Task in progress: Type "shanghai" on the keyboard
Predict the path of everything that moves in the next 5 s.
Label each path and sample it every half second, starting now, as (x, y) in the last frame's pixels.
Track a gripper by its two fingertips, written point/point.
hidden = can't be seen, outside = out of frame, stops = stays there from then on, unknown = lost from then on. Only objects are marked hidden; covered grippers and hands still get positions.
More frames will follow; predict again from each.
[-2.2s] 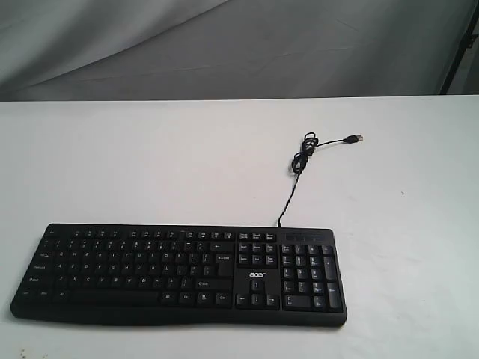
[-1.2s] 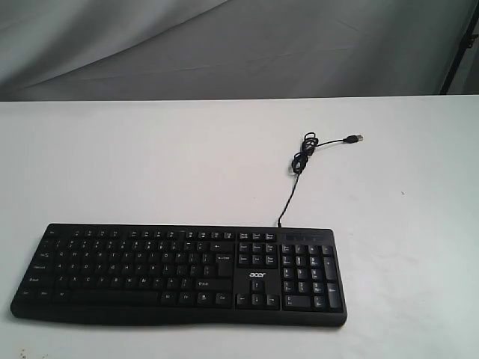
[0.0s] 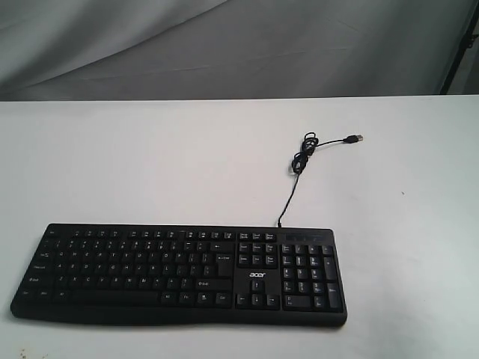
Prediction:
robot's right gripper: outside (228, 149)/(228, 149) (83, 217)/(83, 217) (62, 252)/(62, 252) (58, 263)/(58, 263) (58, 266)/(58, 266) (62, 269)/(62, 269) (69, 262)/(69, 262) (95, 214)/(95, 214) (139, 214)/(139, 214) (114, 257)/(114, 257)

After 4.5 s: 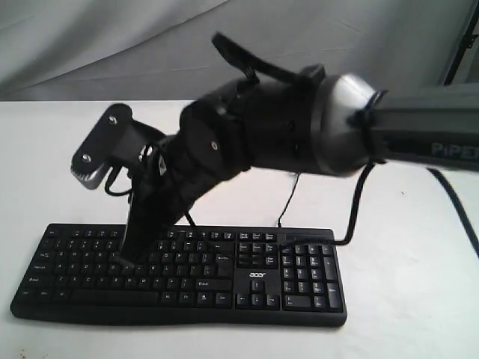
robot's right gripper: (139, 214)/(139, 214) (114, 257)/(114, 257) (116, 267)/(116, 267) (119, 271)/(119, 271) (84, 235)/(84, 235) (56, 251)/(56, 251) (49, 259)/(49, 259) (48, 257)/(48, 257) (46, 257)/(46, 257) (47, 262)/(47, 262) (49, 266)/(49, 266)

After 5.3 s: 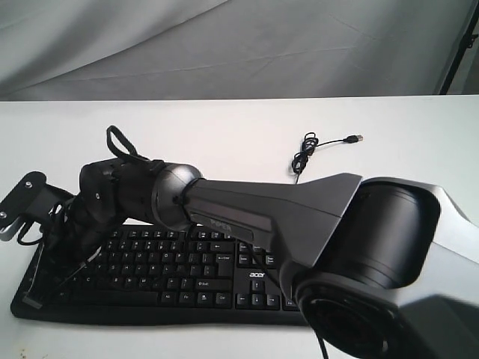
robot's right gripper: (49, 267)/(49, 267) (50, 268)/(50, 268) (47, 260)/(47, 260) (111, 242)/(111, 242) (125, 266)/(125, 266) (116, 273)/(116, 273) (117, 283)/(117, 283) (119, 282)/(119, 282) (120, 281)/(120, 281) (122, 283)/(122, 283) (111, 265)/(111, 265)

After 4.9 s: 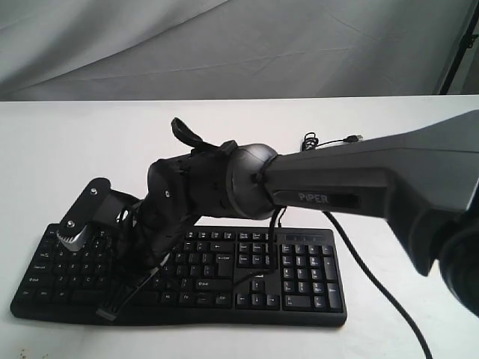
robot's right gripper: (119, 279)/(119, 279) (102, 268)/(102, 268) (103, 265)/(103, 265) (108, 260)/(108, 260) (108, 266)/(108, 266) (106, 266)/(106, 266) (105, 272)/(105, 272) (103, 272)/(103, 272) (109, 255)/(109, 255) (119, 265)/(119, 265) (114, 264)/(114, 264)

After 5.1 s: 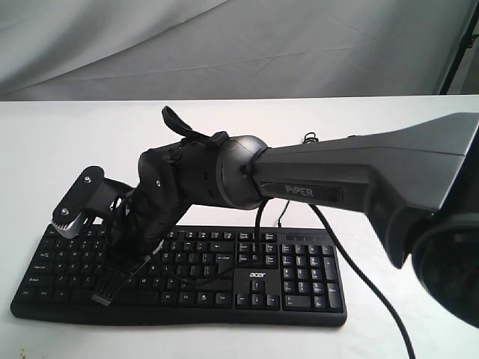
robot's right gripper: (114, 264)/(114, 264) (115, 269)/(115, 269) (108, 265)/(108, 265) (91, 256)/(91, 256) (53, 259)/(53, 259) (47, 262)/(47, 262) (44, 263)/(44, 263) (47, 268)/(47, 268) (48, 269)/(48, 269) (71, 234)/(71, 234) (137, 239)/(137, 239)

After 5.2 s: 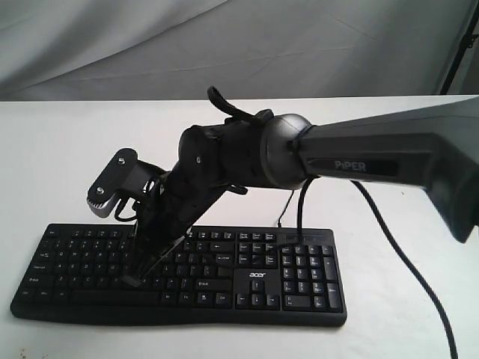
robot's right gripper: (139, 249)/(139, 249) (142, 249)/(142, 249) (144, 258)/(144, 258) (143, 258)/(143, 258) (135, 105)/(135, 105) outside outside outside outside stops

